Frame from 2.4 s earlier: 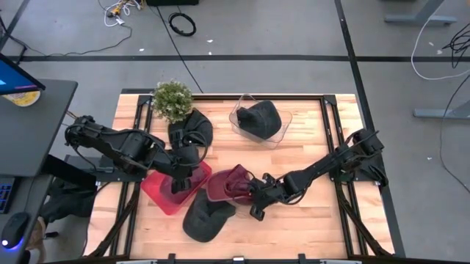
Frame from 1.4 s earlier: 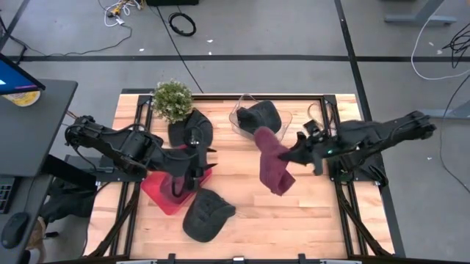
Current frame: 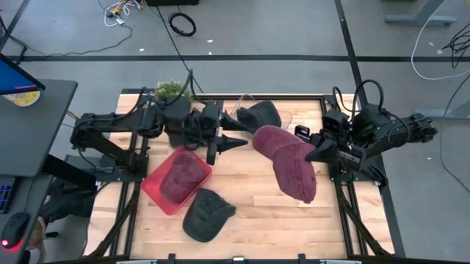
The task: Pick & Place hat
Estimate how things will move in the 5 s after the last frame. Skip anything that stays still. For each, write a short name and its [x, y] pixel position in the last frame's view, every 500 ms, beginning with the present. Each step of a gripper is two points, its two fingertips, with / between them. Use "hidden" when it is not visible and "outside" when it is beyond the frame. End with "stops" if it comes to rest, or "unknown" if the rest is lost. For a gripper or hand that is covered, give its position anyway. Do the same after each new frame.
maroon baseball cap: [288, 161] [286, 155] [284, 149] [278, 137] [265, 116] [247, 112] [233, 115] [237, 111] [242, 105] [249, 107] [276, 128]
robot's left gripper: [249, 129]/[248, 142] [255, 136]/[252, 149] [252, 148]/[251, 149] [251, 147]/[251, 148] [247, 133]/[247, 133] [233, 133]/[233, 133] [219, 138]/[219, 138] [221, 135]/[221, 135] [229, 126]/[230, 126] [229, 131]/[231, 133] [218, 141]/[228, 152]
robot's right gripper: [305, 158]/[305, 158] [292, 154]/[292, 154] [294, 149]/[292, 148] [332, 143]/[309, 134] [329, 122]/[312, 109] [307, 118]/[299, 107] [288, 117]/[278, 110] [280, 117]/[266, 111] [276, 120]/[263, 115] [280, 115]/[280, 114] [276, 112]/[276, 112]

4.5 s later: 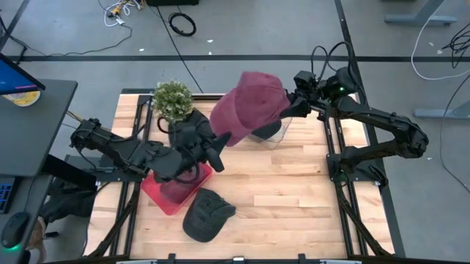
maroon baseball cap: [249, 107] [276, 128] [266, 155] [254, 166] [258, 166] [254, 167] [252, 165] [250, 161] [209, 170] [190, 172] [184, 168]
robot's left gripper: [229, 131]/[231, 133] [218, 141]/[228, 152] [215, 113]/[222, 130] [230, 120]/[229, 135] [239, 130]/[233, 146] [246, 142]/[237, 158] [246, 142]/[240, 152] [238, 149]/[238, 149] [208, 165]/[208, 165] [185, 176]/[185, 176] [180, 172]/[180, 172]
robot's right gripper: [280, 115]/[280, 114] [276, 112]/[276, 112] [273, 142]/[273, 142] [261, 161]/[261, 161] [258, 159]/[258, 159] [254, 157]/[254, 157] [255, 158]/[255, 158] [268, 158]/[260, 158] [283, 141]/[271, 139] [276, 142]/[267, 138] [274, 141]/[266, 137]

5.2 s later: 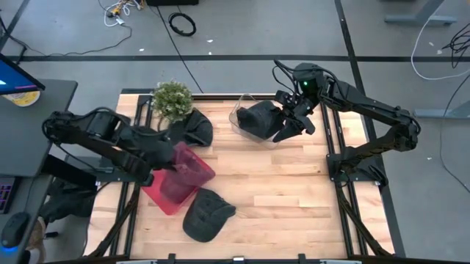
maroon baseball cap: [186, 165] [181, 172] [177, 178] [177, 179] [178, 180] [179, 179] [179, 178] [184, 175] stops
robot's left gripper: [177, 170]/[177, 170] [176, 171]/[176, 171] [166, 180]/[166, 180] [171, 178]/[171, 179] [165, 180]/[165, 180] [167, 177]/[167, 177] [174, 170]/[174, 170] [186, 164]/[186, 165] [179, 162]/[178, 171] [185, 150]/[185, 163] [206, 170]/[202, 183]
robot's right gripper: [274, 141]/[266, 137] [271, 139]/[264, 135] [268, 137]/[262, 132] [267, 136]/[261, 131] [266, 135]/[261, 131] [266, 136]/[261, 131] [266, 135]/[261, 130] [267, 136]/[261, 131] [267, 137]/[262, 132] [270, 138]/[265, 132] [287, 146]/[282, 138]

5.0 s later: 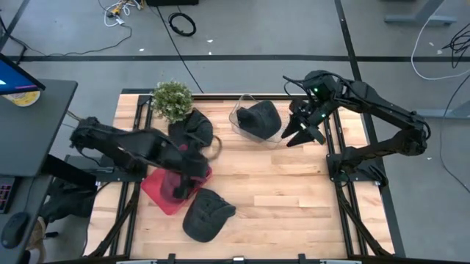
dark gray baseball cap: [207, 215] [207, 215] [207, 215] [207, 215] [207, 215] [207, 213] [220, 193] [242, 160] [262, 121] [270, 100] [271, 97]
robot's left gripper: [206, 170]/[202, 183] [217, 185]/[212, 196] [217, 202]/[210, 211] [211, 215]/[204, 223] [209, 217]/[202, 225] [207, 216]/[207, 217] [212, 205]/[212, 205] [239, 159]/[239, 160] [260, 122]/[260, 122] [273, 102]/[273, 102] [272, 103]/[273, 103]
robot's right gripper: [287, 146]/[282, 138] [293, 146]/[290, 137] [290, 157]/[287, 150] [287, 158]/[283, 151] [286, 156]/[282, 150] [286, 156]/[282, 150] [286, 156]/[282, 150] [286, 154]/[283, 147] [283, 129]/[284, 123] [285, 114]/[287, 109] [286, 109]/[286, 109]

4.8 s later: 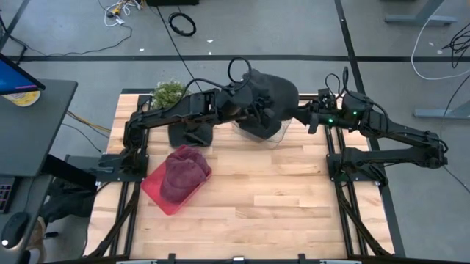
dark gray baseball cap: [270, 98] [272, 96] [266, 101] [261, 106] [259, 114] [259, 118] [260, 118] [264, 116] stops
robot's left gripper: [272, 102]/[272, 103] [271, 103]/[273, 106] [247, 85]/[253, 92] [237, 89]/[242, 95] [233, 94]/[237, 101] [232, 93]/[237, 99] [232, 93]/[237, 99] [231, 94]/[236, 101] [229, 96]/[233, 103] [216, 107]/[220, 112] [223, 133]/[224, 139]
robot's right gripper: [286, 110]/[286, 109] [287, 109]/[287, 109] [292, 110]/[292, 110] [277, 110]/[277, 110] [272, 116]/[272, 116] [262, 120]/[263, 120] [265, 116]/[266, 116] [270, 120]/[274, 116] [272, 115]/[279, 108] [273, 106]/[281, 99] [267, 119]/[273, 111]

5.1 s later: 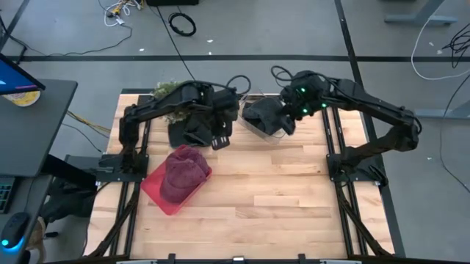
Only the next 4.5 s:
dark gray baseball cap: [191, 130] [191, 130] [191, 130] [191, 130] [191, 130] [194, 129] [206, 119] [209, 92] [235, 85] [242, 60]
robot's left gripper: [223, 131]/[224, 137] [204, 137]/[206, 142] [209, 138]/[213, 150] [204, 138]/[207, 150] [201, 140]/[203, 150] [201, 141]/[202, 141] [217, 122]/[217, 122] [217, 91]/[217, 91] [232, 76]/[233, 76] [236, 44]/[237, 44]
robot's right gripper: [270, 124]/[275, 115] [273, 125]/[277, 117] [269, 123]/[273, 116] [265, 126]/[270, 119] [265, 126]/[269, 119] [266, 126]/[270, 119] [269, 126]/[273, 119] [279, 118]/[285, 111] [281, 114]/[287, 107] [272, 106]/[279, 103]

